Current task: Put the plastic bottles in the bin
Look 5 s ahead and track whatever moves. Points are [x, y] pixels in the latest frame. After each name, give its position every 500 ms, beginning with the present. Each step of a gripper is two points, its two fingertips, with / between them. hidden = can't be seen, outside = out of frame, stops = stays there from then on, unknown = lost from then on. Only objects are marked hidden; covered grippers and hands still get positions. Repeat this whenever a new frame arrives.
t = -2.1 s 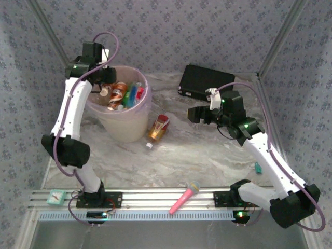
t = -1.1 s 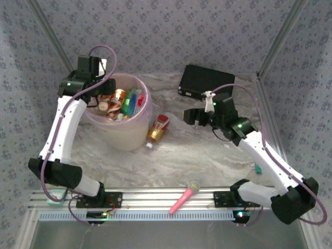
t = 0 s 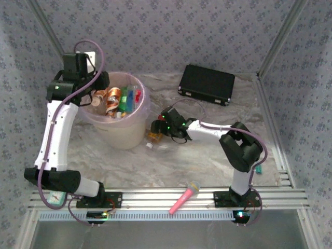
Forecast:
red and gold plastic bottle: [158, 131] [165, 131] [178, 127] [182, 127] [185, 119] [184, 104] [174, 95] [163, 88] [153, 82] [115, 88] [94, 91]
robot's left gripper: [94, 79]/[104, 78] [95, 91]/[101, 90] [97, 92]/[106, 91] [94, 87]/[110, 85] [108, 83]/[122, 78] [139, 81]/[153, 76] [164, 90]/[178, 89] [166, 89]/[177, 88] [149, 74]/[159, 73] [85, 72]/[100, 71] [84, 83]/[99, 84]
robot's right gripper: [154, 128]/[168, 131] [164, 127]/[178, 129] [177, 127]/[195, 130] [171, 132]/[187, 136] [176, 130]/[186, 132] [181, 116]/[190, 114] [170, 114]/[178, 109] [165, 113]/[173, 107] [168, 114]/[181, 104] [183, 123]/[197, 116] [186, 123]/[200, 117]

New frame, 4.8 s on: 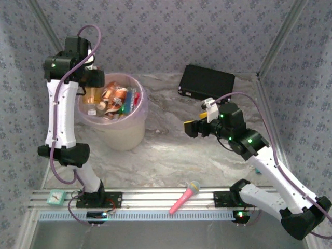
red and gold plastic bottle: [93, 92] [95, 90] [97, 89] [100, 93] [105, 97] [129, 97] [159, 96] [162, 96] stops
white bin with purple liner: [114, 111] [114, 111] [114, 111] [114, 111] [117, 112] [136, 113] [159, 115] [164, 113] stops
robot's left gripper: [83, 81]/[98, 82] [82, 84]/[103, 86] [75, 71]/[92, 71] [93, 77]/[103, 77] [95, 87]/[104, 86] [121, 86]/[130, 86] [165, 81]/[174, 83] [163, 80]/[176, 84] [113, 79]/[135, 82] [69, 120]/[90, 112] [84, 122]/[102, 116]
robot's right gripper: [185, 124]/[200, 117] [186, 123]/[200, 117] [182, 124]/[196, 119] [181, 126]/[195, 120] [180, 127]/[193, 121] [185, 122]/[200, 119] [212, 115]/[226, 119] [212, 117]/[226, 121] [216, 114]/[234, 117] [225, 120]/[245, 123] [225, 124]/[243, 127]

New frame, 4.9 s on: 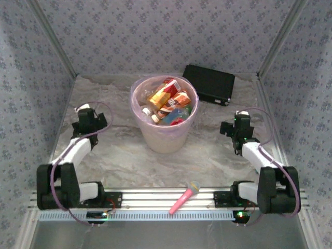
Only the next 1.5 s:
robot's left gripper: [80, 124]/[98, 117] [90, 119]/[108, 116] [93, 121]/[111, 119] [93, 121]/[110, 119]
robot's right gripper: [226, 125]/[244, 129] [220, 118]/[238, 119] [224, 119]/[242, 120] [222, 119]/[240, 120]

